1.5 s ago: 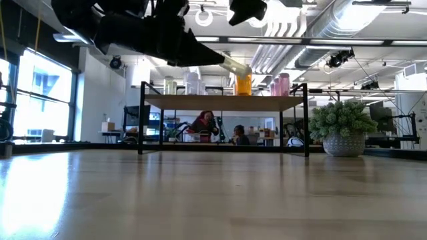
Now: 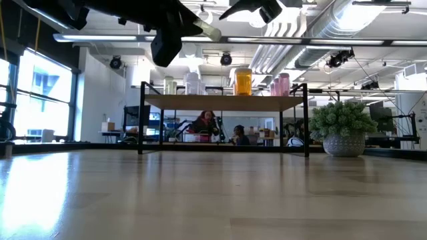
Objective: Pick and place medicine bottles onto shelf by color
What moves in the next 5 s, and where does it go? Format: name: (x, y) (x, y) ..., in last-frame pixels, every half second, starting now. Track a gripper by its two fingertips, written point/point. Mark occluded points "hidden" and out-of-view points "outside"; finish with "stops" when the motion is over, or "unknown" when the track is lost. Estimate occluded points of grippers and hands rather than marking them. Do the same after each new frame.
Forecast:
pale green medicine bottle: (207, 29) (206, 29) (205, 29) (203, 27) (201, 25) (200, 21) (199, 20) (201, 20) hidden hidden hidden
robot's left gripper: (201, 22)/(203, 30) (201, 17)/(203, 25) (201, 18)/(203, 26) (201, 17)/(203, 24) (200, 16)/(202, 24) (200, 12)/(202, 21) (198, 9)/(200, 18) (185, 17)/(192, 27) (184, 10)/(195, 10) (212, 5)/outside outside
robot's right gripper: (205, 3)/(219, 19) (197, 17)/(210, 32) (194, 21)/(207, 35) (196, 23)/(205, 34) (195, 22)/(204, 32) (194, 17)/(201, 25) (195, 16)/(201, 23) (198, 21)/(204, 28) (201, 2)/(205, 9) outside outside

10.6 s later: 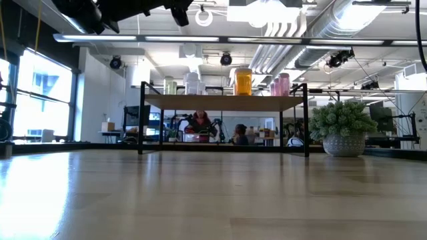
pale green medicine bottle: hidden hidden hidden hidden hidden hidden hidden (201, 36) (176, 52) (164, 67) (164, 81)
robot's left gripper: outside outside outside outside outside outside outside (206, 39)/(209, 36) (178, 64)/(182, 62) (166, 67)/(171, 66) (166, 83)/(171, 82)
robot's right gripper: outside outside outside outside outside outside outside outside outside outside outside/(248, 0)

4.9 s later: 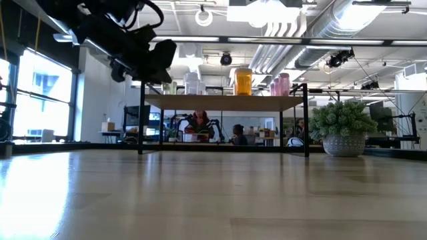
robot's left gripper: (166, 81)/(171, 80) (162, 86)/(167, 85) (163, 88)/(168, 87) (164, 89)/(169, 88) (161, 91)/(169, 89) (163, 90)/(170, 88) (162, 90)/(170, 88) (160, 88)/(167, 87) (158, 89)/(166, 88) (156, 91)/(163, 90) (153, 86)/(160, 83)

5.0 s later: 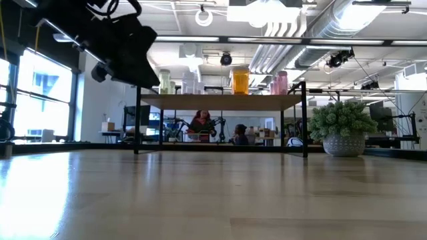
robot's left gripper: (153, 86)/(160, 83) (165, 77)/(170, 77) (173, 79)/(177, 79) (171, 84)/(175, 84) (167, 84)/(172, 85) (170, 79)/(175, 78) (163, 64)/(167, 62) (155, 76)/(158, 73) (153, 87)/(156, 86) (156, 87)/(159, 85) (156, 86)/(159, 84)
robot's right gripper: outside/(248, 0) outside outside outside outside outside outside (224, 13)/(230, 19) (190, 20)/(198, 24) (187, 13)/(195, 17) (180, 32)/(187, 37)

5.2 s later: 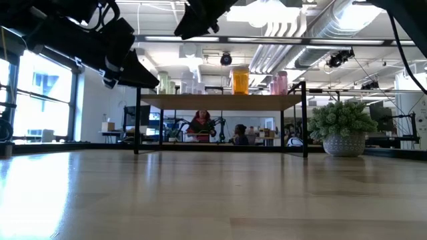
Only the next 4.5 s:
robot's right gripper: (176, 35)/(182, 39) (170, 62)/(176, 64) (175, 70)/(182, 71) (179, 73)/(186, 72) (184, 71)/(191, 70) (176, 60)/(183, 60) (176, 58)/(185, 59) (181, 74)/(189, 74) (184, 78)/(192, 78) (188, 80)/(196, 79)

